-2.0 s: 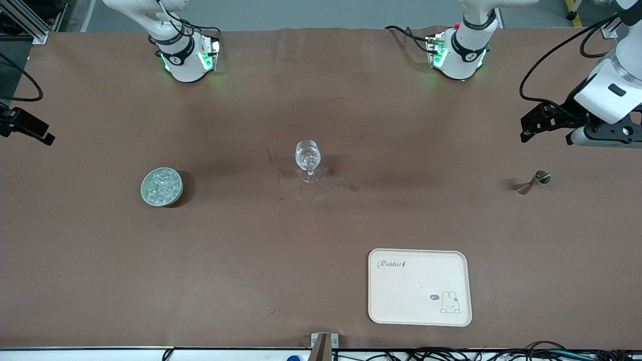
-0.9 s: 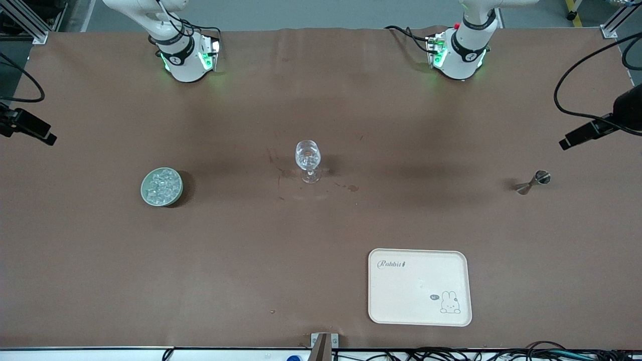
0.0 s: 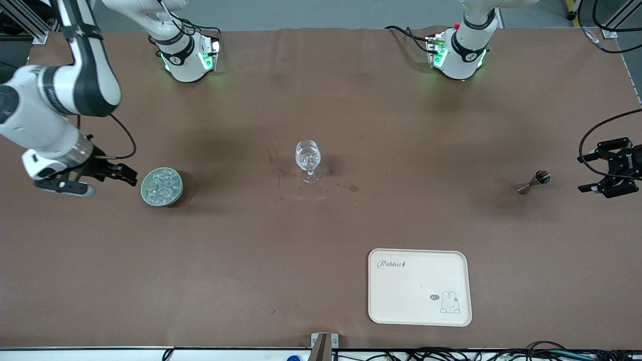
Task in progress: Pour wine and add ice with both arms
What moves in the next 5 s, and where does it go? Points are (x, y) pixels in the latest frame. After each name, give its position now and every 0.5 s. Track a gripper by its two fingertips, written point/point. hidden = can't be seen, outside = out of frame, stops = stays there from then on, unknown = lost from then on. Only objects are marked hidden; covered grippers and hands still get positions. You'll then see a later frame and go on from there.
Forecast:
steel jigger: (534, 183) (534, 183) (534, 183) (534, 183) (534, 183) (534, 183) (534, 183) (534, 179) (534, 174) (524, 161) (493, 147)
robot's left gripper: (579, 189)/(578, 162) (570, 202)/(566, 173) (583, 199)/(572, 172) (566, 198)/(555, 173) (549, 191)/(538, 167) (540, 193)/(530, 173) (533, 192)/(524, 174) (527, 184)/(524, 179) (533, 180)/(530, 174) (517, 169)/(516, 162) (490, 154)/(490, 147)
robot's right gripper: (105, 179)/(134, 183) (129, 184)/(155, 188) (141, 188)/(161, 191) (146, 190)/(163, 192) (150, 189)/(165, 191) (154, 189)/(164, 191) (158, 189)/(162, 190) (160, 187)/(161, 187) (155, 185)/(164, 186) (154, 185)/(171, 187) (156, 187)/(173, 189)

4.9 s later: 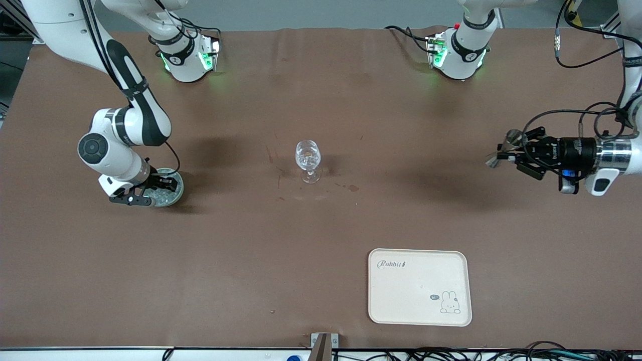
steel jigger: (505, 148) (446, 141) (394, 140) (345, 147) (326, 153) stops
clear ice cube: (169, 186) (168, 186) (167, 186) (163, 187) (141, 190) (89, 169) (49, 151) (39, 138) stops
robot's left gripper: (498, 155)/(498, 149) (439, 148)/(441, 141) (385, 146)/(388, 140) (345, 156)/(347, 150) (329, 164)/(331, 158) stops
robot's right gripper: (156, 187)/(173, 189) (159, 187)/(172, 188) (159, 187)/(168, 187) (156, 186)/(165, 187) (135, 189)/(144, 190) (87, 180)/(99, 181) (44, 137)/(57, 139) (35, 128)/(48, 129) stops

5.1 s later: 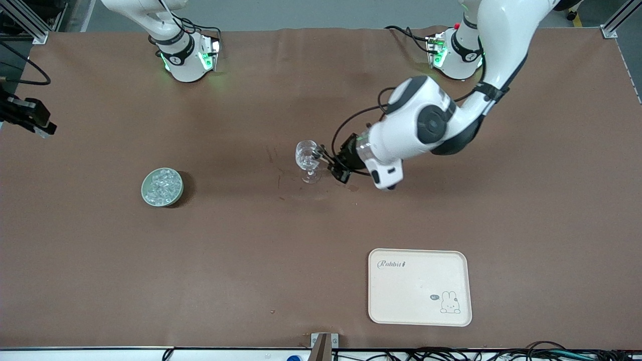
steel jigger: (323, 156) (362, 191) (398, 239) (417, 269) (423, 278) (431, 284) (439, 287) stops
clear ice cube: (42, 133) (97, 134) (197, 138) (275, 142) (305, 148) (312, 153) (314, 154) (314, 154) (313, 155) stops
robot's left gripper: (330, 167)/(332, 160) (367, 203)/(368, 196) (405, 249)/(403, 241) (417, 281)/(414, 273) (427, 289)/(423, 282) (430, 291)/(425, 285) (437, 292)/(433, 286) (446, 297)/(433, 280) (469, 284)/(453, 257) (477, 270)/(474, 242) (511, 273)/(512, 245)
robot's right gripper: (42, 130)/(56, 131) (95, 130)/(108, 132) (198, 138)/(209, 142) (276, 135)/(287, 139) (293, 145)/(303, 149) (298, 145)/(308, 149) (300, 146)/(310, 150) (299, 147)/(309, 151) (298, 147)/(309, 151) (291, 145)/(315, 154) (239, 147)/(271, 159)

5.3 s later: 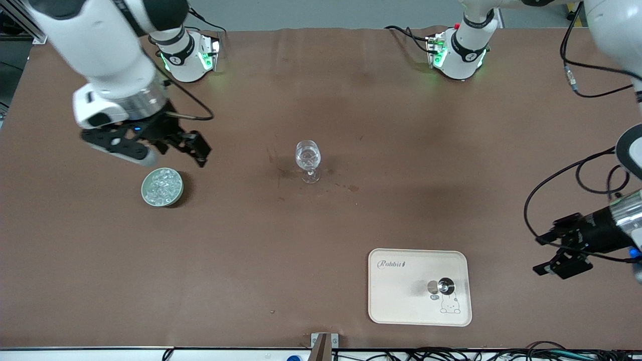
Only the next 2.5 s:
robot's left gripper: (535, 270)/(537, 243) (533, 220)/(563, 213) (526, 159)/(566, 162) (515, 140)/(555, 144) (514, 144)/(555, 147) (508, 146)/(548, 148)
robot's right gripper: (169, 152)/(204, 164) (67, 164)/(104, 175) (4, 140)/(45, 150) (11, 139)/(53, 146) stops

